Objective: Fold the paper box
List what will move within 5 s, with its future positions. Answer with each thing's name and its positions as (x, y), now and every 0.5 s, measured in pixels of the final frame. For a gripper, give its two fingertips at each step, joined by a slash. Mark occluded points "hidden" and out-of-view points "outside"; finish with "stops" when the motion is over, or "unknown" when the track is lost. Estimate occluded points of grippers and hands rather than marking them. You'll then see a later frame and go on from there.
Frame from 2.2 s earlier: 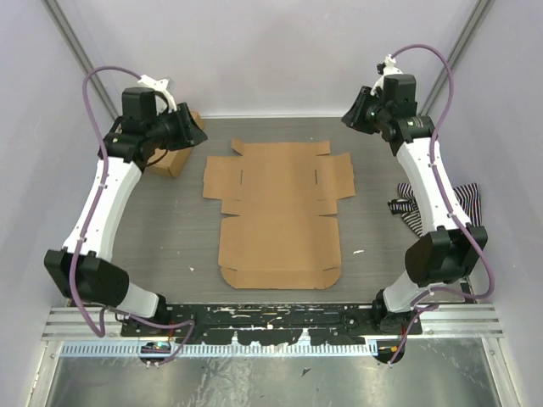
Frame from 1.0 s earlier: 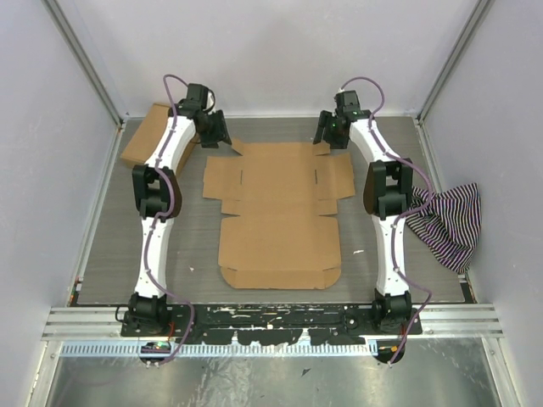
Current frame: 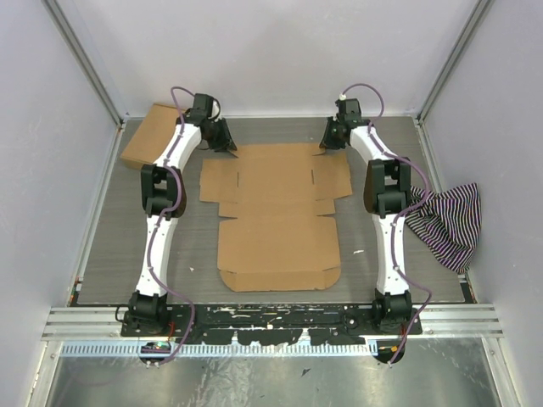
unfolded brown cardboard box: (277, 215) (279, 218) (279, 218) (280, 217) (280, 217) (280, 217) (280, 217) (280, 217) (280, 217) (282, 221) (284, 225)
robot's left gripper: (231, 150)/(235, 148) (240, 154)/(242, 153) (240, 154)/(246, 152) (244, 151)/(250, 150) (250, 143)/(257, 141) (251, 154)/(256, 152) (215, 130)/(217, 129) (228, 148)/(231, 147) (247, 144)/(250, 143) (246, 151)/(251, 150) (223, 152)/(233, 148)
robot's right gripper: (320, 146)/(322, 147) (317, 144)/(318, 145) (302, 146)/(311, 147) (298, 151)/(308, 152) (297, 152)/(306, 153) (296, 151)/(306, 152) (302, 152)/(303, 152) (302, 152)/(303, 152) (302, 152)/(303, 152) (300, 152)/(302, 153) (310, 152)/(330, 157)

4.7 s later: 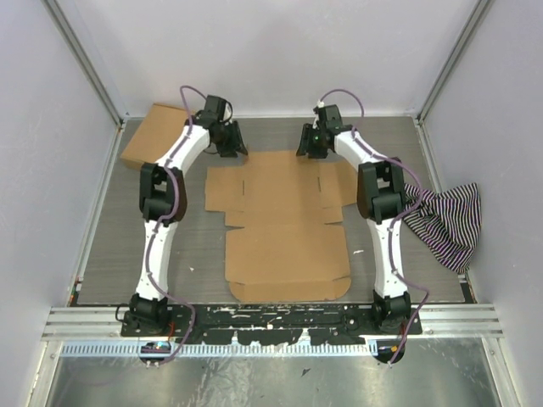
robot's left gripper: (236, 155)/(245, 152) (218, 187)/(228, 183) (219, 216)/(229, 211) (226, 223)/(236, 219) (235, 217)/(244, 213) (246, 215)/(255, 212) stops
robot's right gripper: (298, 154)/(309, 156) (325, 174)/(346, 179) (328, 213)/(348, 218) (325, 212)/(342, 217) (323, 208)/(339, 212) (317, 211)/(335, 215) (323, 215)/(344, 220) (326, 213)/(347, 218) (323, 212)/(340, 215) (305, 209)/(322, 210) (294, 213)/(310, 214)

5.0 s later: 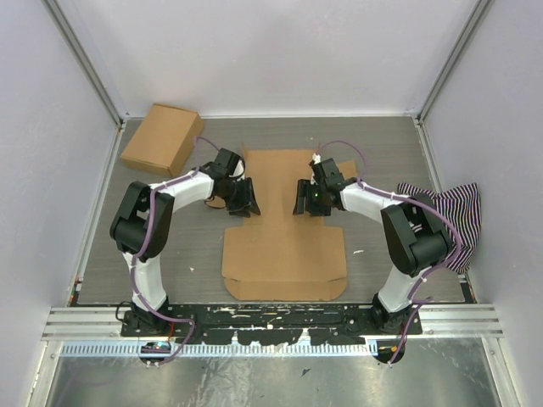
unfolded brown cardboard box: (283, 224) (283, 224) (283, 224) (283, 224) (281, 219) (277, 210) (283, 216) (283, 216) (283, 217) (285, 225) (287, 229)
robot's left gripper: (249, 215)/(259, 213) (235, 146)/(248, 144) (235, 161)/(244, 160) (241, 148)/(247, 147) (242, 148)/(242, 148) (227, 119)/(227, 119) (239, 148)/(239, 148) (241, 149)/(241, 149) (240, 150)/(240, 150) (225, 138)/(234, 141) (236, 162)/(242, 164)
robot's right gripper: (295, 213)/(311, 214) (326, 183)/(347, 187) (329, 188)/(349, 191) (329, 189)/(349, 193) (329, 186)/(348, 189) (330, 162)/(351, 165) (329, 155)/(347, 157) (335, 164)/(346, 165) (339, 163)/(339, 163) (341, 169)/(341, 169) (340, 172)/(340, 172)

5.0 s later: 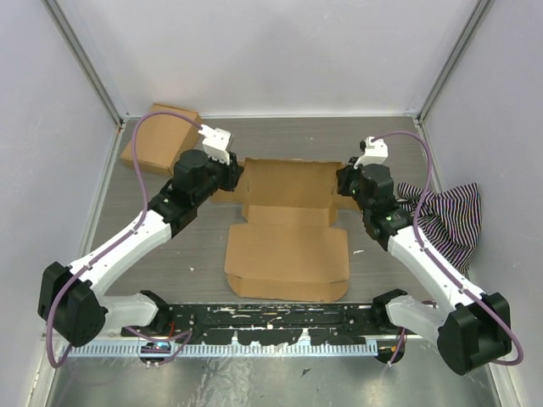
unfolded brown cardboard box: (288, 229) (291, 229) (288, 227) (279, 219) (275, 227) (272, 232) stops
robot's left gripper: (237, 165)/(243, 167) (243, 172)/(244, 172) (242, 163)/(242, 163) (240, 154)/(240, 154) (235, 170)/(235, 170) (228, 173)/(228, 173) (226, 174)/(226, 174) (226, 174)/(226, 174) (227, 174)/(227, 174) (229, 175)/(229, 175) (229, 178)/(229, 178)
robot's right gripper: (339, 171)/(339, 171) (336, 173)/(337, 173) (335, 170)/(335, 170) (329, 164)/(329, 164) (319, 182)/(324, 181) (350, 171)/(369, 175) (376, 190)/(384, 194) (341, 185)/(348, 186) (320, 195)/(328, 193) (316, 199)/(328, 196) (308, 204)/(321, 201)

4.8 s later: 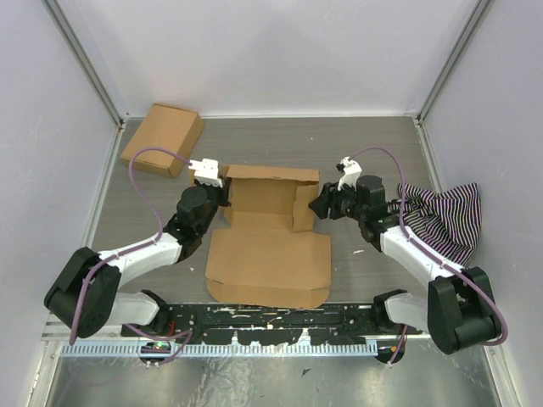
unfolded brown cardboard box: (267, 235) (271, 234) (273, 234) (274, 234) (272, 227) (294, 239) (298, 239) (300, 240) (301, 243) (299, 244) (295, 240)
robot's left gripper: (229, 177)/(229, 177) (229, 179)/(229, 179) (229, 179)/(229, 179) (228, 180)/(228, 180) (219, 183)/(229, 185) (177, 156)/(198, 151) (192, 164)/(205, 160) (221, 168)/(229, 167) (245, 183)/(250, 185) (261, 206)/(269, 210) (253, 197)/(262, 201)
robot's right gripper: (310, 204)/(322, 201) (309, 201)/(322, 198) (302, 204)/(315, 200) (317, 198)/(318, 198) (323, 201)/(325, 202) (347, 208)/(348, 208) (353, 210)/(355, 210) (352, 210)/(354, 210) (350, 212)/(352, 212) (349, 213)/(350, 213) (346, 213)/(347, 213)

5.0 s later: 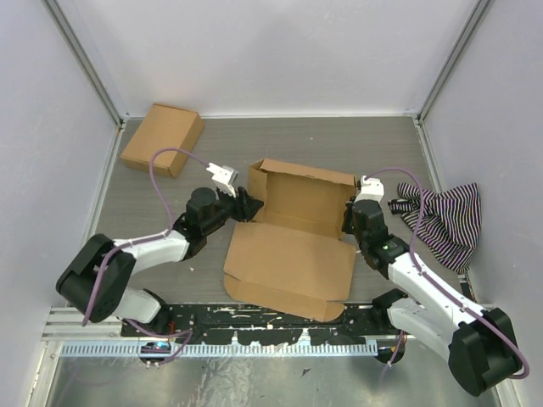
unfolded brown cardboard box: (294, 240) (297, 247) (296, 246) (296, 246) (299, 247) (298, 245) (295, 244) (292, 244) (289, 247) (285, 248) (279, 236)
robot's left gripper: (253, 197)/(262, 200) (219, 188)/(234, 192) (185, 168)/(202, 163) (231, 183)/(241, 182) (249, 195)/(255, 195) (243, 198)/(250, 199) (245, 193)/(254, 195) (253, 191)/(264, 194) (250, 195)/(250, 195) (244, 195)/(244, 195) (226, 197)/(243, 200)
robot's right gripper: (346, 213)/(347, 213) (345, 214)/(346, 214) (344, 213)/(345, 213) (342, 211)/(343, 211) (343, 211)/(345, 211) (343, 209)/(345, 209) (342, 210)/(343, 210) (339, 211)/(341, 211) (337, 213)/(339, 213) (333, 212)/(335, 213) (332, 202)/(333, 203)

